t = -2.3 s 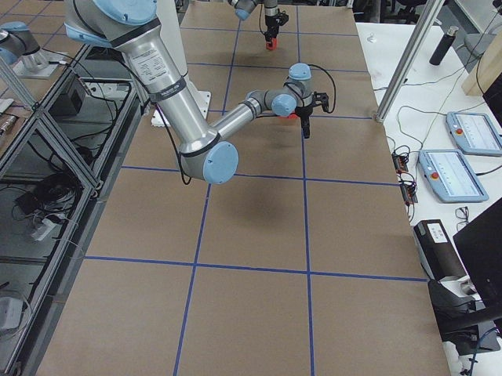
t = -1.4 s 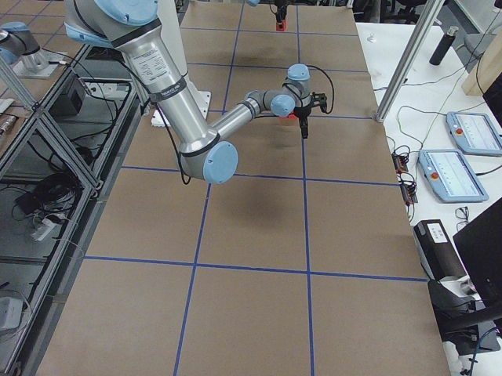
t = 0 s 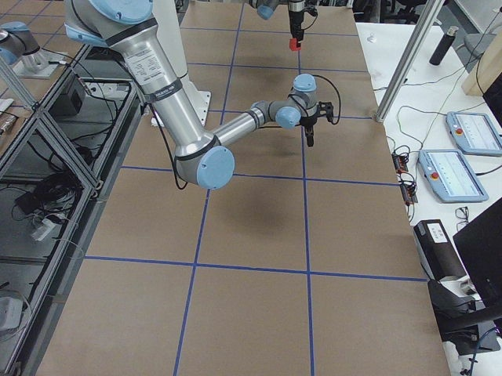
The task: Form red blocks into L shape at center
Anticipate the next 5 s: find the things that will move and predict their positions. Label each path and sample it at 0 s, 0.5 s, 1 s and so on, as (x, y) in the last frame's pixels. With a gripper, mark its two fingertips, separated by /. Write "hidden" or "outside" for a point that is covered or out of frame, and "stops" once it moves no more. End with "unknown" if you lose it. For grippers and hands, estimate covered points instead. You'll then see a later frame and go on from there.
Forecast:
red block: (295, 45) (294, 58) (294, 72) (294, 84) (295, 84) (298, 88) (300, 93) (299, 94) (297, 95) stops
robot's left gripper: (294, 45)/(297, 48) (290, 69)/(296, 73) (291, 82)/(297, 86) (293, 83)/(300, 86) (294, 83)/(301, 86) (297, 91)/(305, 93) (295, 94)/(305, 95) (291, 98)/(300, 99) stops
robot's right gripper: (309, 131)/(310, 146) (315, 138)/(316, 153) (317, 142)/(318, 158) stops

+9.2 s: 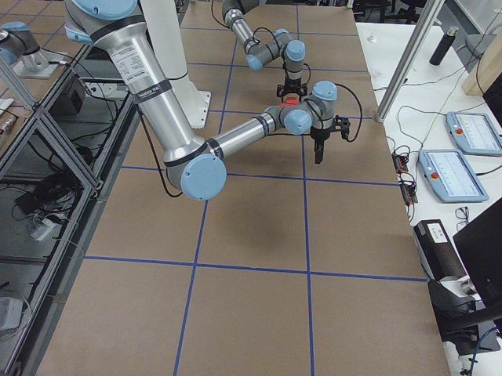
robot's left gripper: (283, 102)/(297, 102) (283, 101)/(300, 100) (285, 90)/(302, 89) (278, 67)/(293, 71) (287, 44)/(299, 51) (294, 21)/(300, 31) outside/(301, 9) outside/(300, 3) outside/(294, 6) outside/(284, 4) outside
robot's right gripper: (317, 147)/(317, 163) (317, 147)/(318, 163) (318, 146)/(318, 162) (319, 147)/(319, 164) (326, 162)/(327, 180) (335, 188)/(335, 209) (335, 211)/(331, 236) (315, 235)/(313, 262) (310, 242)/(308, 269) (309, 240)/(307, 268) (307, 229)/(304, 256)

